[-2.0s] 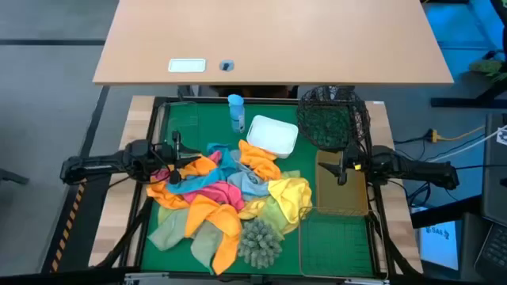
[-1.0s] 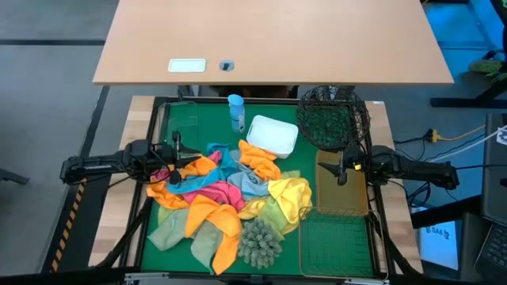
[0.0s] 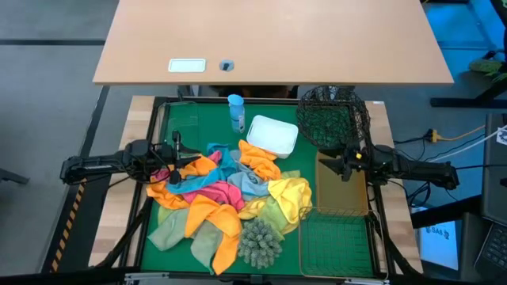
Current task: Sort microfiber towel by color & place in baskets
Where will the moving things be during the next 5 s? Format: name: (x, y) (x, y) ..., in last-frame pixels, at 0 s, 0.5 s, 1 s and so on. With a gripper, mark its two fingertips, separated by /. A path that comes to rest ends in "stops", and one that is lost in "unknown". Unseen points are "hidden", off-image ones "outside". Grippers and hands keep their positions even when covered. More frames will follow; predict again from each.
yellow towel: (292, 196) (292, 196) (292, 196) (292, 196) (292, 196) (292, 196) (291, 196) (290, 193) (296, 185) (311, 171) (325, 173)
robot's right gripper: (319, 160)/(319, 151) (324, 147)/(324, 140) (322, 148)/(320, 139) (294, 168)/(294, 156) (289, 189)/(287, 176) (286, 191)/(285, 178) (286, 188)/(286, 187) (285, 188)/(285, 188) (295, 178)/(295, 177) (321, 154)/(321, 154) (354, 149)/(354, 149)

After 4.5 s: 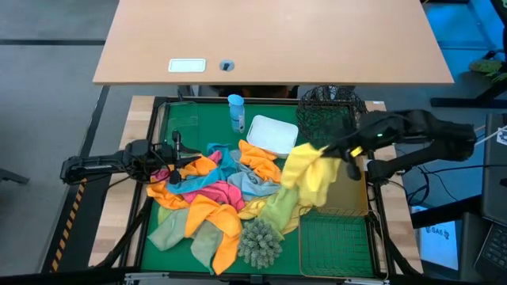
yellow towel: (311, 171) (325, 173) (340, 176) (338, 181) (336, 186) (335, 191) stops
robot's left gripper: (201, 154)/(201, 158) (201, 154)/(201, 158) (201, 154)/(201, 158) (201, 154)/(201, 158) (198, 149)/(198, 153) (195, 143)/(195, 147) (207, 157)/(206, 160) (204, 169)/(204, 173) (186, 173)/(186, 177) (189, 173)/(189, 177) (190, 169)/(191, 176)
robot's right gripper: (321, 154)/(321, 154) (354, 149)/(354, 149) (345, 164)/(345, 164) (345, 181)/(345, 181) (342, 184)/(344, 178) (340, 184)/(342, 176) (331, 172)/(333, 163) (327, 170)/(328, 161) stops

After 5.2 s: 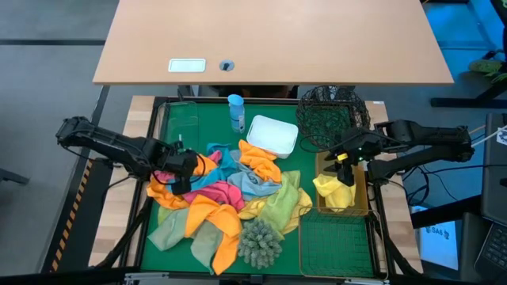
orange towel: (196, 166) (198, 166) (199, 164) (192, 150) (177, 129) (163, 108) (180, 128) (183, 139) (182, 143) stops
robot's left gripper: (190, 167)/(191, 175) (186, 170)/(187, 176) (198, 165)/(198, 165) (198, 123)/(198, 123) (161, 73)/(161, 73) (144, 68)/(144, 68) (168, 100)/(168, 100) (180, 135)/(181, 135) (178, 142)/(181, 144) (178, 138)/(182, 141) (178, 135)/(186, 140)
robot's right gripper: (324, 170)/(325, 160) (322, 169)/(323, 160) (313, 167)/(313, 157) (301, 171)/(302, 161) (282, 175)/(283, 165) (277, 173)/(279, 163) (277, 171)/(278, 161) (274, 167)/(276, 157) (270, 166)/(272, 156) stops

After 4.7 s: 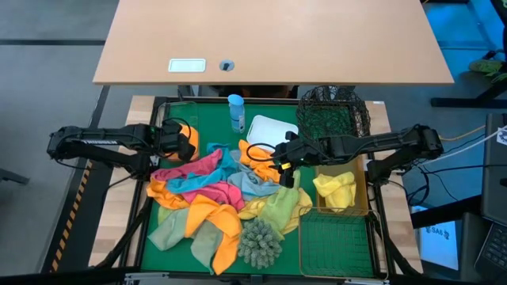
robot's left gripper: (178, 139)/(183, 142) (178, 131)/(187, 135) (183, 129)/(190, 133) (183, 130)/(191, 135) (184, 130)/(191, 135) (190, 129)/(197, 134) (204, 136)/(209, 144) (224, 146)/(226, 155) (240, 152)/(242, 162) (244, 156)/(246, 164) (245, 159)/(245, 160)
robot's right gripper: (269, 166)/(271, 156) (266, 168)/(268, 159) (265, 171)/(267, 162) (270, 167)/(274, 159) (269, 171)/(272, 163) (270, 168)/(271, 167) (261, 161)/(261, 161) (250, 154)/(250, 154) (244, 155)/(244, 155) (240, 157)/(240, 157) (240, 157)/(240, 156)

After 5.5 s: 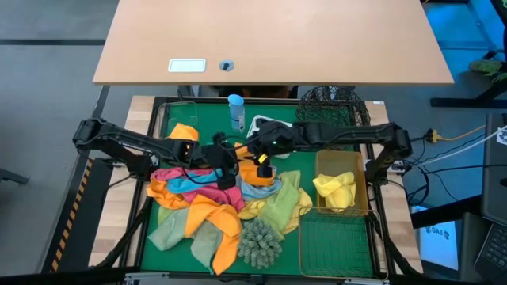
orange towel: (254, 165) (223, 133) (194, 109) (178, 122) (173, 120) (177, 116) (177, 132) (181, 141) stops
robot's left gripper: (243, 159)/(243, 159) (224, 132)/(224, 132) (172, 97)/(173, 97) (160, 104)/(160, 104) (169, 110)/(169, 110) (165, 103)/(165, 103) (176, 127)/(176, 127) (181, 140)/(181, 140) (184, 146)/(184, 146) (178, 148)/(183, 152) (175, 147)/(183, 153)
robot's right gripper: (246, 157)/(246, 145) (264, 153)/(263, 141) (260, 164)/(260, 153) (262, 169)/(262, 158) stops

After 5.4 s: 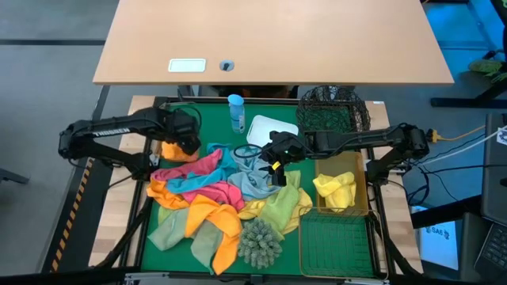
bright blue towel: (210, 172) (210, 172) (210, 172) (210, 172) (210, 172) (211, 171) (216, 169) (228, 166) (232, 166) (237, 167) (242, 168)
robot's left gripper: (177, 132)/(185, 138) (177, 110)/(185, 115) (204, 146)/(209, 154) (210, 167)/(215, 175) (210, 175)/(214, 182) (218, 177)/(218, 178) (232, 173)/(232, 174) (239, 167)/(239, 167) (241, 163)/(241, 163) stops
robot's right gripper: (260, 169)/(260, 158) (260, 169)/(260, 158) (261, 169)/(261, 159) (261, 169)/(261, 159) (261, 169)/(261, 159) (257, 168)/(257, 158) (246, 172)/(245, 161) (238, 176)/(237, 165) (238, 176)/(238, 170) (238, 173)/(238, 173) (252, 170)/(252, 170)

